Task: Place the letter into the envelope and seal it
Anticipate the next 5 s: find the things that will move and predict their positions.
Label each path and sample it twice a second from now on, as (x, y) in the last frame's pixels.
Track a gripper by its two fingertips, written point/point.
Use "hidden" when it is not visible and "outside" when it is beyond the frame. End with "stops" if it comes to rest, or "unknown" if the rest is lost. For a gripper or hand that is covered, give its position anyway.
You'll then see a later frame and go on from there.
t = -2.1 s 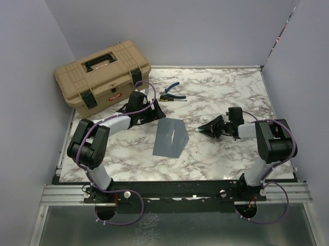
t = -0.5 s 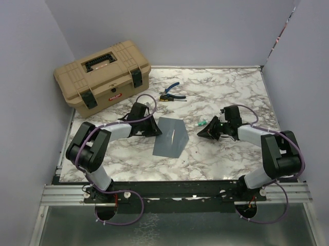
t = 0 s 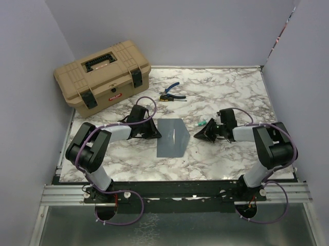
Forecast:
robot's left gripper: (160, 136)/(161, 136) (160, 136)/(161, 136) (160, 136)/(161, 136) (160, 136)/(161, 136) (160, 136)/(161, 136) (165, 128)/(166, 128) (173, 125)/(175, 125) (174, 128)/(174, 128) (171, 129)/(171, 129) stops
robot's right gripper: (195, 136)/(195, 136) (186, 135)/(186, 135) (175, 130)/(175, 130) (172, 135)/(172, 135) (171, 135)/(171, 135) (171, 134)/(171, 134) (171, 134)/(171, 134) (170, 134)/(170, 134) (166, 136)/(168, 135) (169, 139)/(170, 139) (173, 143)/(173, 143)

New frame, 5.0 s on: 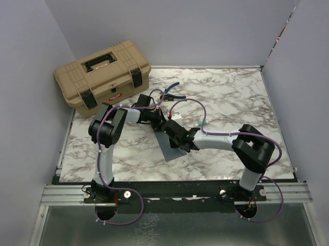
robot's left gripper: (171, 129)/(171, 129) (171, 129)/(171, 129) (171, 129)/(171, 129) (171, 129)/(171, 129) (171, 129)/(171, 129) (171, 129)/(171, 129) (171, 129)/(171, 129) (171, 129)/(171, 129) (171, 127)/(171, 127) (167, 119)/(167, 119) (168, 120)/(168, 120)
robot's right gripper: (173, 143)/(173, 143) (179, 153)/(179, 152) (173, 139)/(174, 138) (172, 131)/(172, 131) (168, 132)/(168, 132) (169, 136)/(169, 136) (170, 139)/(170, 139) (177, 144)/(177, 144) (182, 145)/(182, 145) (171, 132)/(172, 132) (168, 127)/(169, 126)

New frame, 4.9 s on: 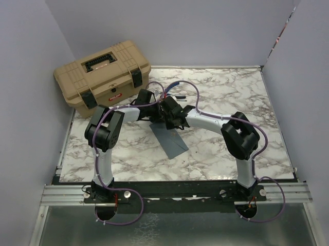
green and white glue stick: hidden hidden hidden hidden hidden (202, 123) (202, 123) (202, 124) (202, 127) (200, 122) (195, 113)
small translucent glue cap: hidden hidden hidden hidden hidden (198, 125) (198, 125) (198, 125) (200, 129) (198, 125) (193, 116)
robot's left gripper: (168, 120)/(168, 120) (168, 120)/(168, 120) (168, 120)/(168, 120) (169, 120)/(169, 120) (169, 119)/(169, 119) (166, 111)/(174, 110) (155, 107)/(167, 106) (152, 107)/(165, 106) (152, 107)/(165, 106) (160, 106)/(173, 106) (184, 104)/(192, 104)
robot's right gripper: (168, 126)/(169, 126) (168, 128)/(168, 127) (171, 135)/(172, 135) (176, 142)/(177, 142) (185, 155)/(186, 154) (192, 119)/(199, 121) (200, 116)/(210, 122) (201, 119)/(208, 124) (205, 124)/(208, 126) (208, 118)/(209, 118) (188, 100)/(189, 101)

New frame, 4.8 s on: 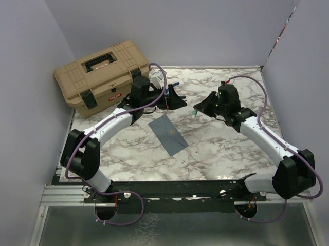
green and white glue stick: (195, 113) hidden (184, 100) (180, 100) (180, 101) (180, 100) (180, 100) (179, 97) (179, 89) (179, 89) (180, 94)
small translucent glue cap: (193, 116) hidden (183, 105) hidden hidden hidden hidden hidden hidden hidden hidden
robot's left gripper: (176, 103)/(186, 104) (187, 101)/(191, 101) (189, 99)/(189, 100) (184, 106)/(185, 106) (184, 107)/(185, 108) (182, 103)/(183, 104) (183, 106)/(184, 107) (183, 101)/(183, 102) (183, 93)/(184, 94) stops
robot's right gripper: (196, 107)/(197, 108) (185, 93)/(186, 93) (183, 92)/(185, 92) (182, 91)/(189, 89) (181, 97)/(182, 97) (182, 93)/(182, 93) (180, 96)/(180, 96) (177, 87)/(184, 84) (178, 76)/(187, 80) (174, 80)/(179, 82) (176, 81)/(177, 82)

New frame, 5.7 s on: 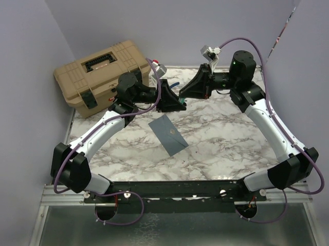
green and white glue stick: (182, 101) (180, 88) (179, 88) (180, 88) hidden (179, 90) (178, 92) (176, 98) (176, 108) (179, 112) (185, 119)
small translucent glue cap: hidden hidden hidden hidden (180, 111) (181, 125) (182, 137) stops
robot's left gripper: (186, 105)/(186, 106) (185, 94)/(186, 94) (185, 92)/(185, 93) (185, 94)/(186, 94) (187, 109)/(187, 110) (186, 95)/(186, 95) (183, 98)/(183, 98) (180, 106)/(181, 106) (180, 114)/(181, 114) (180, 115)/(181, 116) (172, 124)/(176, 125)
robot's right gripper: (179, 95)/(179, 94) (177, 75)/(187, 75) (175, 79)/(183, 80) (177, 83)/(177, 83) (179, 99)/(179, 97) (175, 84)/(183, 84) (176, 83)/(185, 86) (177, 91)/(187, 94) (176, 103)/(179, 104) (174, 108)/(176, 108) (186, 114)/(187, 114)

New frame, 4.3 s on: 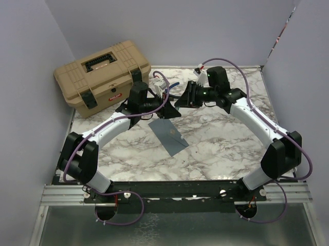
green and white glue stick: (177, 109) (183, 116) (184, 124) (181, 130) (181, 132) (181, 132) hidden hidden hidden hidden hidden
robot's left gripper: (180, 114)/(181, 115) (175, 117)/(180, 119) (174, 126)/(174, 126) (173, 130)/(173, 130) stops
robot's right gripper: (175, 105)/(179, 106) (180, 110)/(180, 110) (183, 121)/(185, 121) (180, 123)/(182, 123) (181, 125)/(183, 124) (181, 127)/(183, 126) (181, 128)/(183, 127) (181, 131)/(183, 130) (181, 134)/(183, 133) (185, 134)/(187, 133) (181, 128)/(183, 127)

